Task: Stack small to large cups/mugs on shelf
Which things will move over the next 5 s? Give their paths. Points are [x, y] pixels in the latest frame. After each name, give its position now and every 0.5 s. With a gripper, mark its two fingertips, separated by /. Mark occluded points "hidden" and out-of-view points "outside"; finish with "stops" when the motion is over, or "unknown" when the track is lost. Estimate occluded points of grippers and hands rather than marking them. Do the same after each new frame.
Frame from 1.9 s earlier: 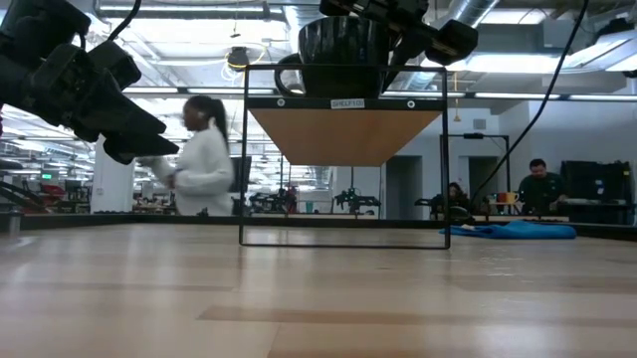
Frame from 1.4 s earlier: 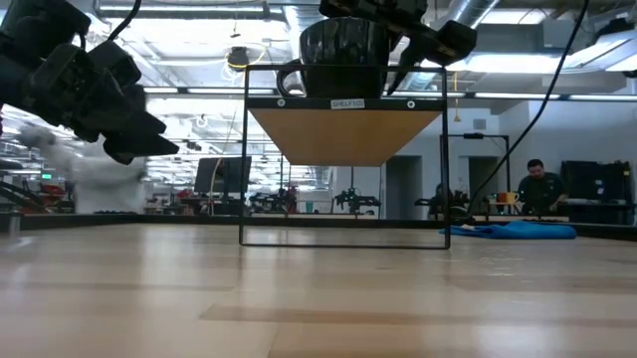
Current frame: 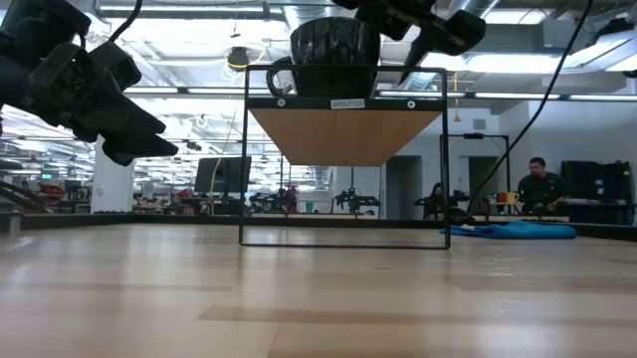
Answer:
robot's left gripper: [177, 150]/[164, 130] [177, 150]/[164, 130] [177, 150]/[164, 130] [177, 148]/[164, 128] [191, 109]/[180, 82] [196, 92]/[186, 64] [196, 98]/[192, 73] [193, 104]/[196, 83] [196, 99]/[192, 74] [200, 96]/[189, 69] [203, 107]/[197, 86]
robot's right gripper: [372, 66]/[405, 81] [365, 63]/[397, 79] [371, 36]/[401, 53] outside/[386, 3] outside outside/[393, 6] [431, 44]/[430, 64] [468, 69]/[462, 89] [492, 61]/[478, 84] [489, 68]/[476, 90] [484, 81]/[474, 100]

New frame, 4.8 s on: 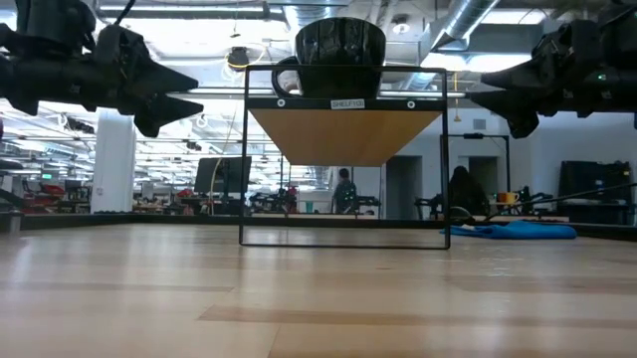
robot's left gripper: [203, 105]/[197, 83] [193, 97]/[186, 76] [176, 109]/[170, 87] [175, 112]/[169, 91] stops
robot's right gripper: [484, 76]/[474, 96] [486, 76]/[477, 95] [495, 72]/[484, 93] [500, 77]/[489, 97] [491, 88]/[487, 106] stops

